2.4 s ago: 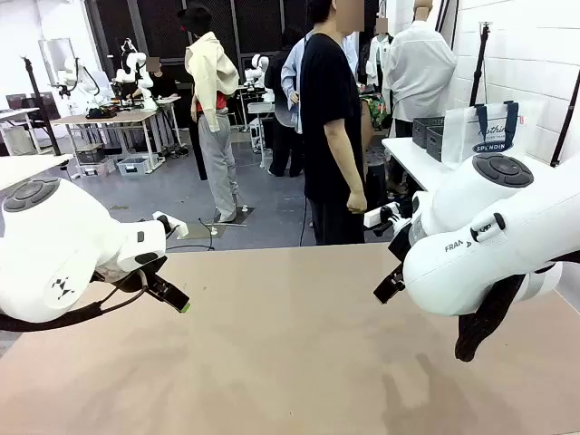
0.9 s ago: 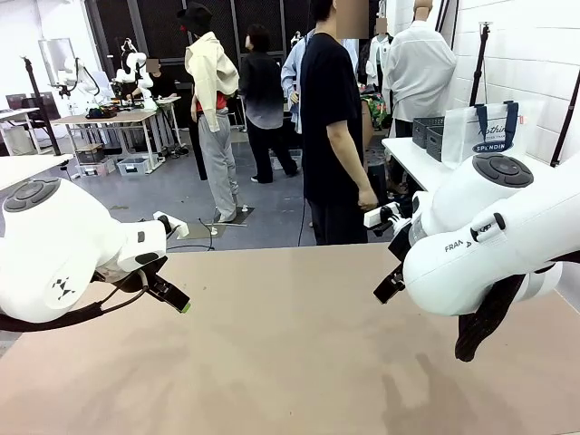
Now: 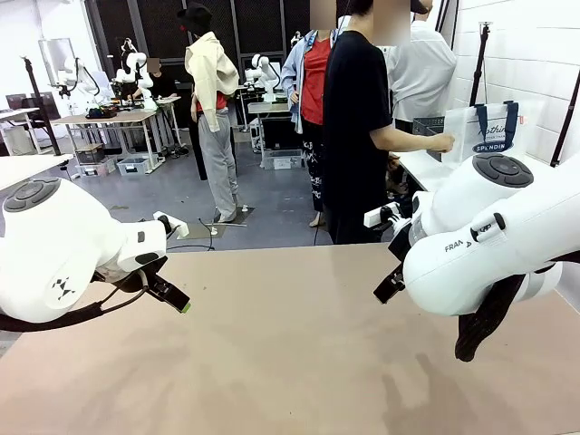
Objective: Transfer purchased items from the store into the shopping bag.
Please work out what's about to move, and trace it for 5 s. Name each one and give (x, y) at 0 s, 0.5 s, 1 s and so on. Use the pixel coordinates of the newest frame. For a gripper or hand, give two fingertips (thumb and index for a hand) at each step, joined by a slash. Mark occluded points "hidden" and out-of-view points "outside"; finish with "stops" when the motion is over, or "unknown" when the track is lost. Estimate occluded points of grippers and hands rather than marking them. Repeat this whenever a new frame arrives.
translucent shopping bag with navy handles: (489, 137) (492, 136) (475, 123) (450, 130) (389, 149) (328, 189) (303, 241) (293, 266) stops
hand on the left: (453, 138)/(452, 143) (451, 130)/(452, 135) (435, 119)/(436, 124) (406, 124)/(408, 129) (358, 138)/(362, 145) (319, 167)/(318, 177) (298, 198)/(294, 209) (286, 211)/(282, 222) (296, 199)/(284, 215) (268, 227)/(263, 236) (272, 224)/(266, 233)
hand on the right: (399, 158)/(395, 167) (430, 154)/(433, 164) (433, 150)/(443, 161) (410, 152)/(418, 166) (391, 183)/(394, 193) (357, 212)/(356, 227) (338, 246)/(337, 261) (324, 262)/(328, 279) (326, 237)/(338, 263) (381, 230)/(386, 239) (383, 233)/(389, 241)

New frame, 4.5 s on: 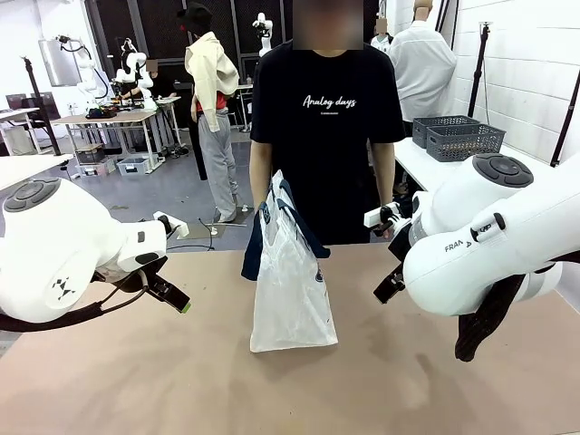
dark grey plastic basket: (464, 142) (464, 142) (464, 142) (464, 142) (464, 142) (464, 142) (464, 142) (464, 142) (465, 141) (466, 131) (454, 130)
hand on the left: (268, 227)/(263, 236) (272, 224)/(266, 233) (271, 227)/(265, 236) (282, 229)/(276, 239) (333, 234)/(327, 243) (384, 232)/(375, 239) (396, 230)/(382, 236) (398, 232)/(382, 238) (411, 216)/(395, 225) (436, 161)/(427, 173) (437, 135)/(438, 146)
hand on the right: (381, 230)/(386, 239) (383, 233)/(389, 241) (366, 222)/(372, 231) (355, 198)/(361, 208) outside outside (431, 129)/(430, 145) (434, 130)/(433, 147) (437, 127)/(437, 146) (433, 120)/(437, 135) (417, 121)/(425, 134)
robot's left gripper: (186, 310)/(157, 292) (186, 310)/(157, 292) (186, 310)/(157, 292) (198, 308)/(171, 293) (192, 263)/(163, 255) (221, 211)/(189, 211) (223, 211)/(191, 210) (245, 195)/(207, 207) (253, 195)/(214, 209) (264, 197)/(226, 215) (267, 202)/(229, 221)
robot's right gripper: (409, 278)/(379, 300) (409, 278)/(379, 300) (409, 278)/(379, 300) (398, 276)/(369, 298) (392, 230)/(363, 250) (378, 176)/(347, 191) (375, 173)/(344, 188) (354, 168)/(316, 175) (349, 163)/(310, 169) (319, 187)/(281, 188) (308, 193)/(271, 194)

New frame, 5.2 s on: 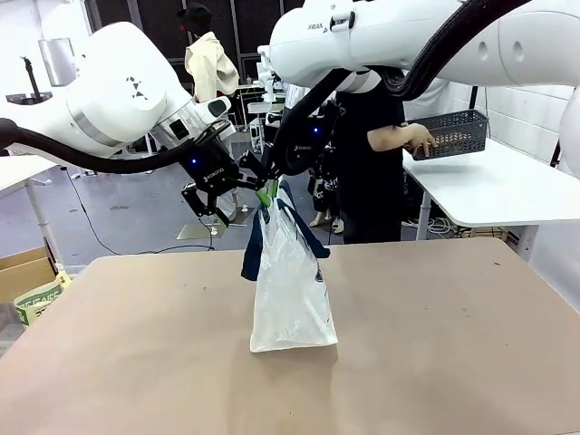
translucent shopping bag with navy handles: (291, 270) (291, 270) (291, 270) (289, 269) (285, 267) (282, 264) (279, 260) (279, 257) (282, 258) stops
dark grey plastic basket: (447, 134) (445, 129) (450, 140) (448, 157) (450, 183) (455, 211) (458, 236) (460, 259) (461, 278) (462, 283) (460, 284)
brown notebook: hidden hidden hidden (439, 169) (440, 188) (443, 213) (444, 237) (444, 259) (445, 276) (447, 280) (447, 273)
hand on the left: (430, 138)/(435, 148) (425, 134)/(434, 143) (419, 141)/(430, 152) (403, 150)/(415, 166) (396, 162)/(404, 180) (397, 174)/(401, 194) (397, 190)/(398, 213) (395, 207)/(395, 233) (392, 223)/(392, 250) (388, 224)/(387, 246) (381, 208)/(381, 219)
hand on the right: (408, 124)/(417, 137) (407, 120)/(414, 131) (408, 125)/(415, 139) (407, 135)/(408, 148) (415, 151)/(414, 163) (427, 170)/(422, 183) (431, 187)/(420, 203) (431, 203)/(416, 221) (429, 216)/(413, 235) (429, 215)/(420, 235) (443, 199)/(456, 219)
robot's left gripper: (268, 206)/(230, 225) (270, 211)/(232, 230) (272, 215)/(235, 232) (265, 220)/(243, 230) (243, 225)/(239, 227) (216, 237)/(215, 237) (199, 230)/(198, 230) (199, 233)/(198, 233) (207, 233)/(206, 233) stops
robot's right gripper: (310, 196)/(272, 196) (312, 204)/(275, 203) (312, 206)/(276, 206) (304, 207)/(286, 207) (312, 206)/(311, 206) (334, 205)/(334, 205) (348, 201)/(347, 201) (351, 203)/(351, 203) stops

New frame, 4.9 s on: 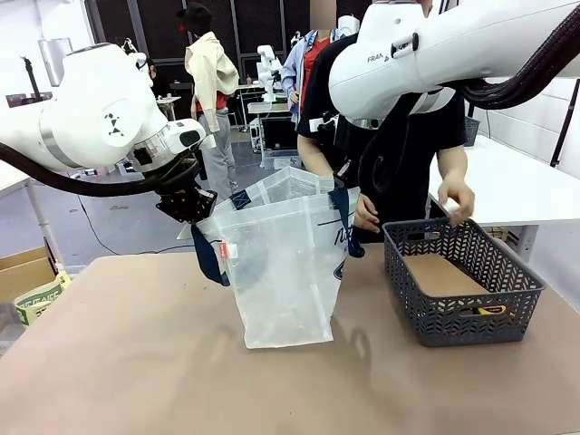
brown notebook: (447, 280) (446, 244) (446, 208) (400, 178) (349, 172) (342, 165) (316, 158) (295, 178) (274, 199) (277, 252) (281, 283)
yellow utility knife: hidden hidden (451, 288) (451, 288) (451, 286) (453, 289) (436, 267) (390, 211) (343, 154) (333, 145) (330, 145)
flat black case: hidden hidden (468, 278) (468, 278) (468, 278) hidden hidden hidden (320, 140) (320, 142) (316, 142)
hand on the left: (377, 213)/(378, 222) (395, 188)/(391, 206) (412, 163)/(404, 190) (366, 155)/(375, 170) (326, 143)/(331, 163) (317, 136)/(324, 156) (293, 132)/(304, 150) (288, 150)/(299, 166) (282, 168)/(295, 182) (285, 217)/(295, 231) (284, 244)/(279, 263)
hand on the right: (442, 200)/(454, 223) (447, 196)/(463, 204) (452, 191)/(471, 185) (452, 208)/(475, 228) (456, 284)/(471, 292) (443, 287)/(462, 295) (420, 267)/(444, 274) (376, 214)/(392, 222) (332, 162)/(340, 169) (323, 154)/(331, 161) (316, 152)/(324, 159)

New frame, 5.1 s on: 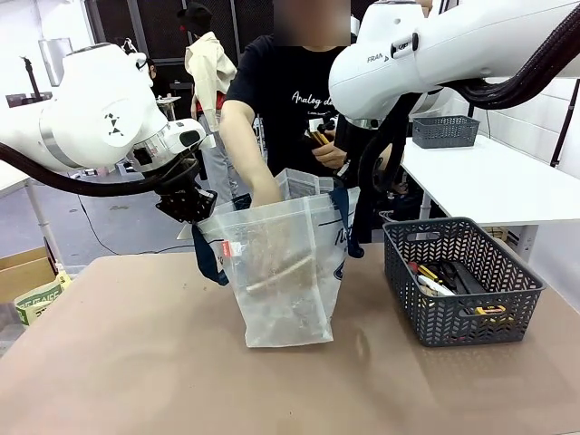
brown notebook: (282, 288) (285, 303) (286, 310) (287, 317) stops
yellow utility knife: (329, 145) (311, 121) hidden hidden hidden hidden hidden hidden hidden hidden hidden
black scissors: (449, 278) (449, 278) (449, 278) (449, 278) (449, 278) (449, 278) (454, 279) (459, 279) (463, 264) (466, 226) (469, 188)
yellow and black screwdriver: (438, 280) (438, 280) (438, 280) (438, 280) (438, 280) (438, 280) (445, 281) (455, 281) (464, 267) (474, 229) (484, 191)
black pen: (448, 283) (448, 283) (448, 283) (448, 283) (448, 283) (448, 283) (453, 282) (461, 282) (466, 268) (470, 233) (473, 198)
white tube with blue cap: (437, 287) (437, 287) (437, 287) (437, 287) (437, 287) (437, 287) (437, 288) (438, 289) (442, 288) (450, 285) (459, 283)
flat black case: (314, 142) (296, 121) (294, 206) (291, 290) (286, 296) stops
hand on the left: (284, 248)/(275, 268) (272, 195)/(269, 209) (262, 178)/(261, 191) (253, 160)/(252, 172) (305, 151)/(309, 156) (407, 226)/(415, 246) (430, 260)/(440, 277) (432, 278)/(442, 288) (433, 288)/(443, 294) stops
hand on the right: (314, 151)/(322, 159) (311, 112)/(298, 137) (289, 155)/(290, 172) (266, 198)/(281, 208) (387, 182)/(396, 187) (448, 253)/(460, 265) (453, 272)/(471, 282) (449, 272)/(472, 277) (449, 259)/(472, 262) (453, 225)/(470, 230) (458, 192)/(468, 198)

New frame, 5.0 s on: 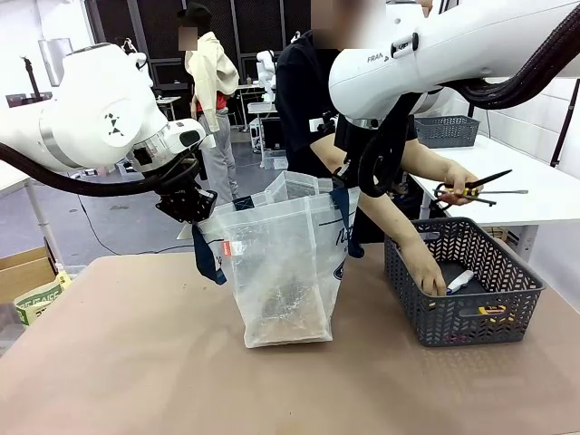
black scissors: (469, 188) (471, 171) (468, 179) (439, 163) (349, 132) (325, 128) (301, 122) (281, 142) (292, 191) hidden hidden
yellow and black screwdriver: (484, 191) (489, 172) (483, 183) (444, 168) (347, 131) (327, 125) (303, 118) (273, 139) (281, 192) hidden hidden
black pen: (473, 198) (479, 176) (473, 186) (433, 169) hidden hidden hidden (267, 116) hidden hidden hidden
white tube with blue cap: (459, 283) (458, 284) (455, 281) (395, 183) (302, 160) hidden hidden hidden hidden hidden hidden
hand on the left: (436, 290)/(445, 295) (471, 268)/(489, 267) (469, 275)/(476, 273) (400, 178)/(397, 189) (305, 144)/(297, 168) (288, 172)/(277, 193) (273, 171)/(261, 184) (253, 132)/(245, 139) (275, 139)/(272, 146) (309, 149)/(309, 158) (343, 158)/(346, 170)
hand on the right: (458, 192)/(468, 198) (465, 170)/(467, 182) (459, 179)/(460, 189) (429, 164)/(432, 177) (349, 131)/(343, 141) (327, 126)/(318, 135) (305, 121)/(292, 132) (278, 144)/(272, 158) (301, 196)/(308, 209) (357, 208)/(366, 221) (413, 221)/(423, 232)

